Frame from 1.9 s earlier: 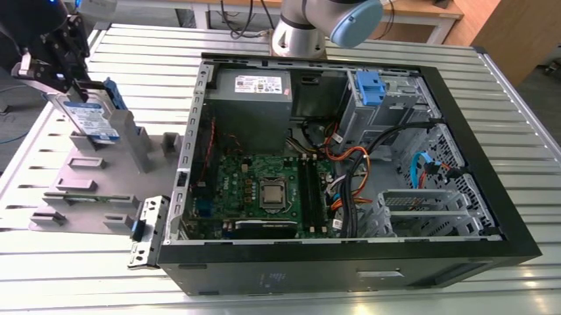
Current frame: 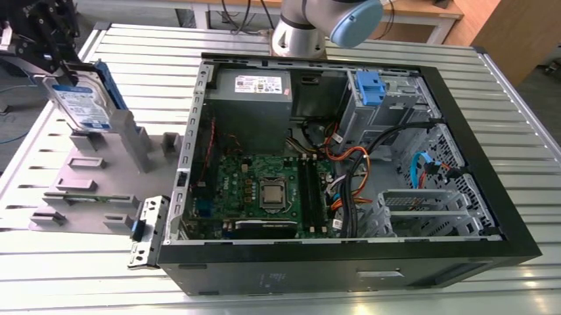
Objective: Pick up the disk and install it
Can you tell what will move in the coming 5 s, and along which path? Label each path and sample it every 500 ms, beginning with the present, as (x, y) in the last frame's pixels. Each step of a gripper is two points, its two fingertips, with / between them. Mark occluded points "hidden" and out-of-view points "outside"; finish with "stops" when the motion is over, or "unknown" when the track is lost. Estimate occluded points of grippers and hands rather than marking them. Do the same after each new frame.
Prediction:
hard disk in blue caddy: (86, 101) (82, 95) (78, 90) (75, 85) (70, 76) (65, 68) (61, 59) (56, 51) (51, 42) (46, 34) (41, 26)
gripper: (79, 72)/(71, 84) (76, 67)/(68, 79) (72, 60)/(64, 72) (68, 54)/(60, 66) (64, 47)/(55, 59) (58, 37)/(49, 49) (52, 26)/(42, 38) (45, 14)/(34, 26) (40, 6)/(29, 18) outside/(22, 6) outside

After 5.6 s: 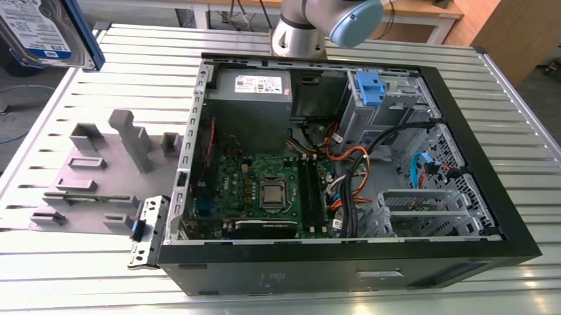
hard disk in blue caddy: (36, 16) (36, 16) (36, 16) (39, 16) (44, 16) (51, 16) (58, 16) (65, 16) (72, 16) (80, 16) (88, 17)

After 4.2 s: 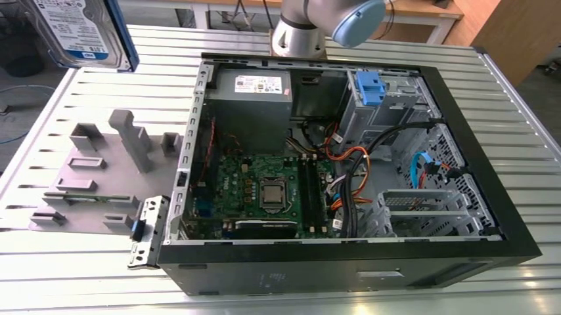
hard disk in blue caddy: (75, 16) (84, 16) (92, 17) (100, 17) (108, 17) (116, 17) (124, 18) (132, 18) (141, 18) (150, 18) (159, 18)

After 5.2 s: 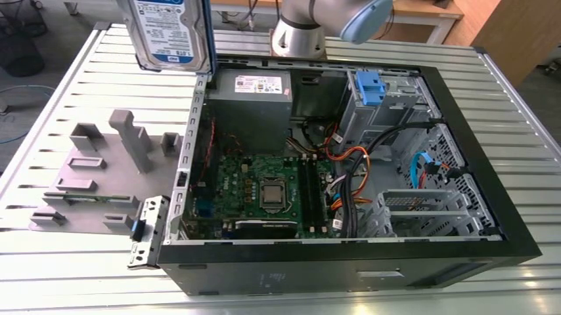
hard disk in blue caddy: (163, 18) (172, 18) (182, 19) (191, 19) (200, 20) (209, 20) (219, 21) (228, 21) (236, 21) (243, 21) (251, 22)

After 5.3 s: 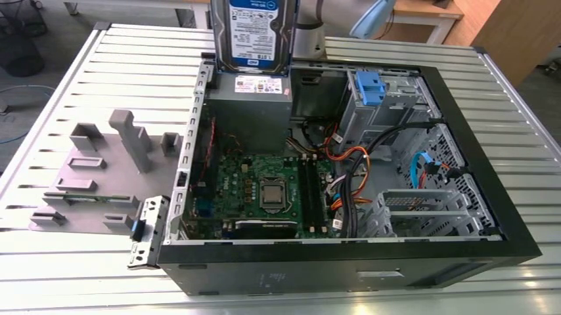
hard disk in blue caddy: (255, 22) (262, 22) (268, 23) (275, 23) (281, 24) (287, 24) (292, 25) (298, 25) (302, 26) stops
gripper: outside outside outside outside outside outside outside outside stops

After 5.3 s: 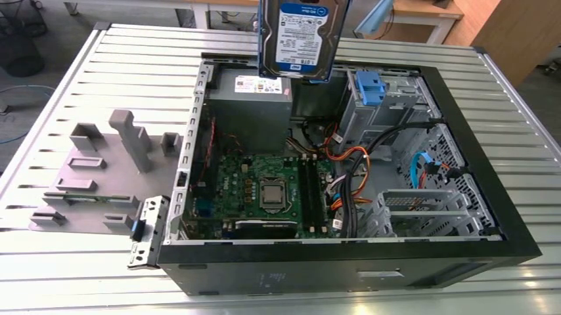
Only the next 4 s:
hard disk in blue caddy: (303, 28) (304, 30) (304, 32) (304, 34) (305, 35) (305, 37) (305, 39) stops
gripper: outside/(308, 1) outside/(309, 3) outside/(309, 5) outside/(309, 7) outside/(310, 8) outside/(310, 10) (310, 0)/(310, 12) stops

